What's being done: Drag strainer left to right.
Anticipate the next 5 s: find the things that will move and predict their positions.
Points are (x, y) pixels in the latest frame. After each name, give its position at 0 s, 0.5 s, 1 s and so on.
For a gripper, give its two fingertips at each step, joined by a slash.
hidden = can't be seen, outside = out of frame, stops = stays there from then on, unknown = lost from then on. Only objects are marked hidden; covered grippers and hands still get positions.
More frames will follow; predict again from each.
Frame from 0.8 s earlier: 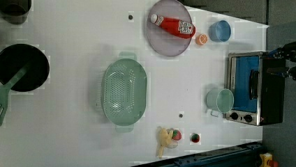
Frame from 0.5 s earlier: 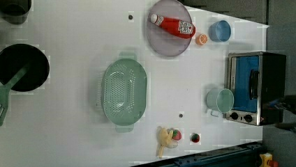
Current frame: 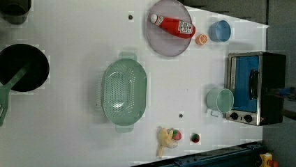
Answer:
green oval strainer: (123, 92) (123, 92) (123, 92) (123, 92) (125, 92) (135, 92) (147, 91) (164, 90) (181, 89) (193, 91) (197, 90)
black robot gripper: (267, 91)/(280, 112) (220, 89)/(230, 110) (173, 86)/(180, 108) (125, 84)/(130, 107) (129, 86)/(133, 107) (140, 84)/(143, 105) (152, 83)/(154, 103) (168, 82)/(169, 101) (185, 80)/(185, 99) (197, 82)/(197, 100) (201, 82)/(203, 99)

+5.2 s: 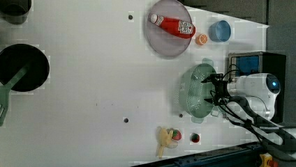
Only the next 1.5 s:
black robot gripper: (201, 82)/(204, 100) (222, 81)/(230, 101) (246, 89)/(256, 111) (267, 101)/(279, 122)

